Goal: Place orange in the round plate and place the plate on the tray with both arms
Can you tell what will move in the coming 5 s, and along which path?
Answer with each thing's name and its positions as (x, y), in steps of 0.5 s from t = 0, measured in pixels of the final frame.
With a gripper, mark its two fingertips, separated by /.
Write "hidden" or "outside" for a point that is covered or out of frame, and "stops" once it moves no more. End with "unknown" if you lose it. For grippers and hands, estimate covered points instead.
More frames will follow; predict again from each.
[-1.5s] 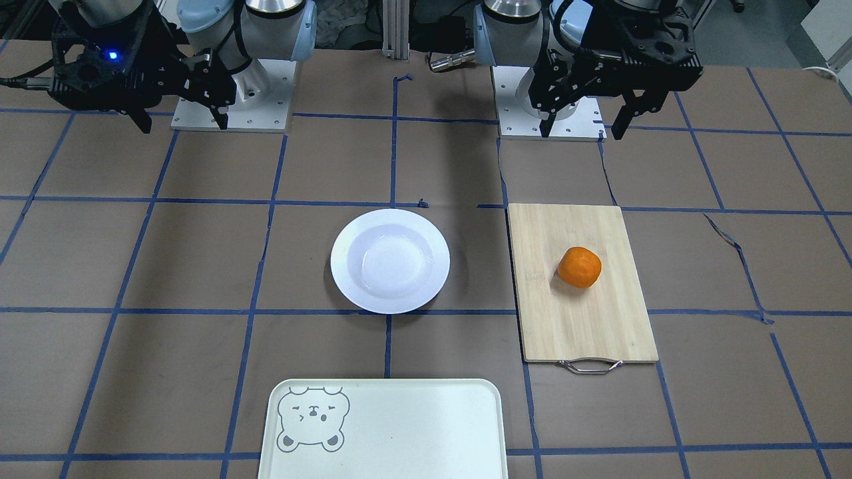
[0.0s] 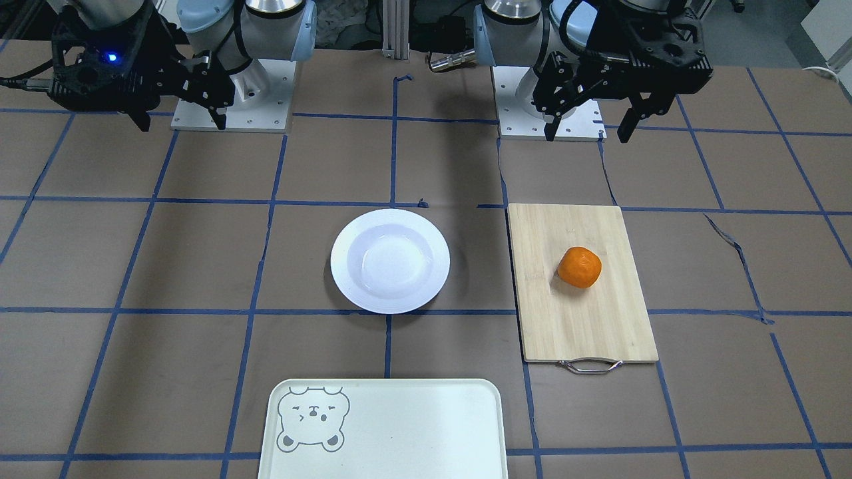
orange: (579, 267) (579, 267) (579, 267) (579, 267) (579, 267) (579, 267) (579, 267) (571, 266) (557, 263) (539, 259) (450, 234)
robot's left gripper: (618, 138)/(551, 137) (619, 141)/(551, 140) (616, 155)/(550, 155) (610, 196)/(549, 196) (607, 238)/(554, 238) (611, 247)/(564, 249) (605, 259)/(561, 259) (595, 266)/(558, 265) (596, 267)/(560, 267) (557, 251)/(520, 255) (466, 226)/(431, 236)
robot's right gripper: (221, 126)/(152, 128) (222, 126)/(153, 125) (220, 127)/(152, 125) (220, 126)/(151, 125) (234, 137)/(168, 139) (263, 191)/(205, 196) (307, 221)/(260, 229) (331, 241)/(290, 250) (344, 262)/(306, 272) (354, 270)/(320, 281) (355, 276)/(320, 287)

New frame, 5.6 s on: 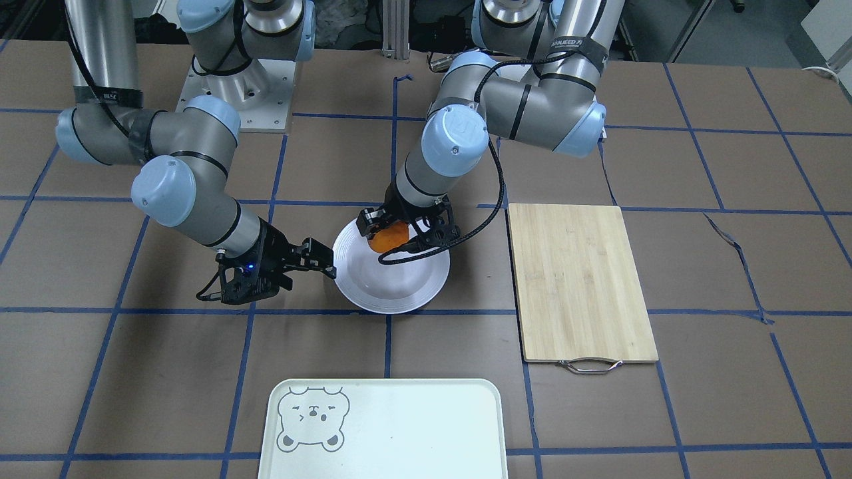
orange: (389, 237) (387, 238) (385, 239) (384, 240) (384, 241) (385, 242) (386, 245) (388, 248) (388, 251) (382, 255) (382, 276)
round white plate: (390, 261) (390, 261) (390, 261) (390, 261) (390, 261) (390, 261) (391, 263) (392, 265) (392, 268) (386, 273) (385, 297)
robot's left gripper: (403, 224)/(371, 234) (404, 234)/(373, 245) (412, 225)/(369, 239) (479, 173)/(423, 179) (566, 149)/(503, 148) (591, 156)/(526, 155) stops
robot's right gripper: (335, 275)/(295, 285) (332, 275)/(292, 285) (334, 273)/(294, 283) (348, 267)/(309, 279) (357, 265)/(320, 277) (372, 261)/(338, 272) (369, 263)/(347, 272) (359, 269)/(356, 270) (360, 271)/(357, 272) (352, 276)/(349, 277) (348, 297)/(345, 298)

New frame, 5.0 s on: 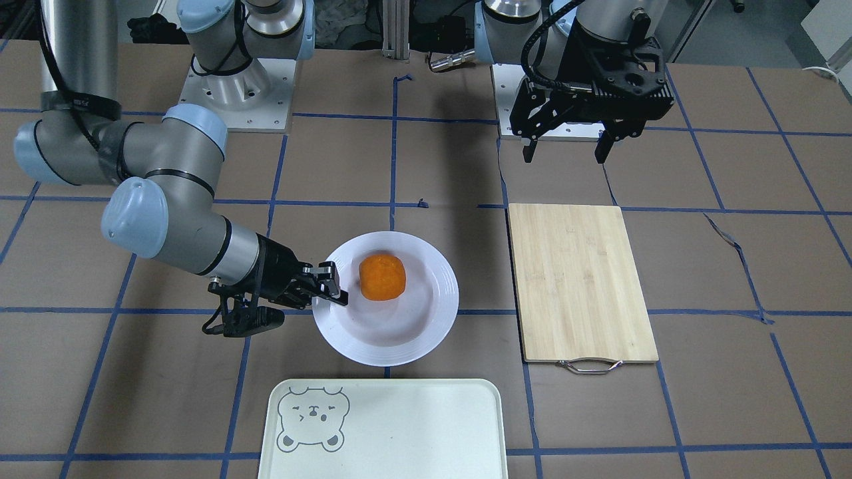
orange: (382, 277) (386, 313) (372, 355) (366, 393) (365, 416) (365, 429) (369, 430) (379, 426) (382, 423) (377, 424) (374, 424)
round white plate: (385, 298) (390, 335) (376, 378) (369, 412) (368, 432) (369, 444) (370, 446) stops
robot's right gripper: (348, 299)/(345, 300) (351, 335)/(348, 336) (338, 374)/(335, 375) (331, 411)/(328, 411) (330, 436)/(327, 436) (331, 443)/(329, 443) (333, 444)/(329, 444) (332, 445)/(304, 446) (307, 441)/(264, 445) (270, 384)/(214, 387) (237, 259)/(172, 259)

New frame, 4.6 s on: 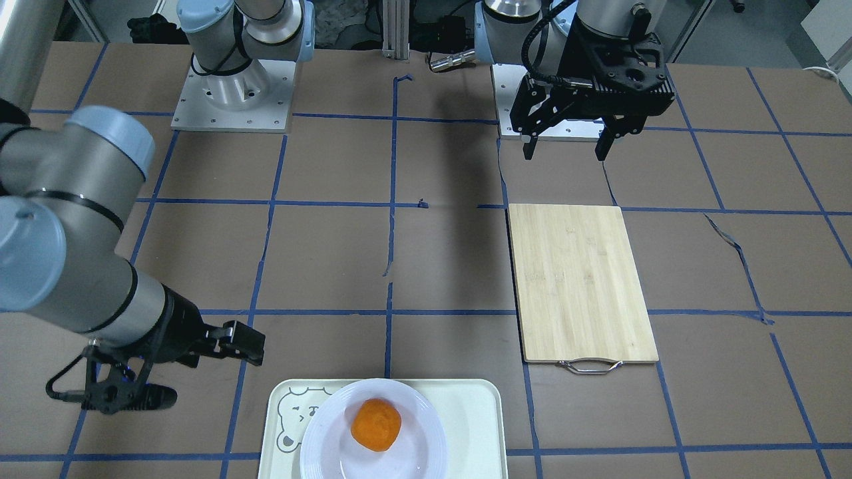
robot's right gripper: (263, 361)/(204, 363) (228, 230)/(162, 229) (218, 155)/(149, 149) (214, 145)/(145, 138) (214, 140)/(144, 132) (218, 144)/(152, 131) (219, 142)/(152, 132) stops

